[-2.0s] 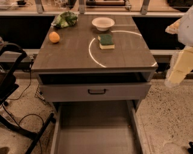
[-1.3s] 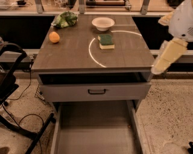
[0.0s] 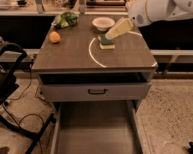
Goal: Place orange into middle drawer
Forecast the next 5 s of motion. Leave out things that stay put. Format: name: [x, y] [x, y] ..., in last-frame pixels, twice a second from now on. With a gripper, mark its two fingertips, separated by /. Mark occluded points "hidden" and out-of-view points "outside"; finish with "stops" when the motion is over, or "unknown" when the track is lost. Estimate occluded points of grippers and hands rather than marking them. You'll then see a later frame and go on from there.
orange: [54, 37] [54, 37] [54, 37] [54, 37] [54, 37] [54, 37] [54, 37] [53, 38] [53, 38] [58, 23] [69, 31]
robot gripper with yellow fingers: [108, 36]/[126, 5] [85, 33]/[102, 6] [65, 34]/[81, 9] [50, 38]/[66, 15] [45, 42]/[61, 23] [45, 42]/[57, 27] [47, 39]/[52, 33] [46, 39]/[51, 33] [46, 39]/[50, 33] [50, 25]/[55, 19] [61, 33]/[67, 26]

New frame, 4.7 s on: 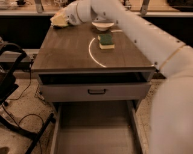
orange: [60, 18] [74, 38] [88, 57] [102, 79] [111, 95] [108, 103] [102, 114] [94, 125] [90, 131] [85, 132] [81, 134]
robot gripper with yellow fingers: [52, 20]/[57, 14] [66, 40]/[72, 33] [80, 59]/[87, 52] [94, 80]/[101, 73] [104, 97]/[110, 89] [102, 105]/[107, 97] [96, 117]/[100, 109] [89, 129]/[92, 120] [85, 134]/[87, 126] [80, 136]/[81, 128] [77, 138]/[78, 129]

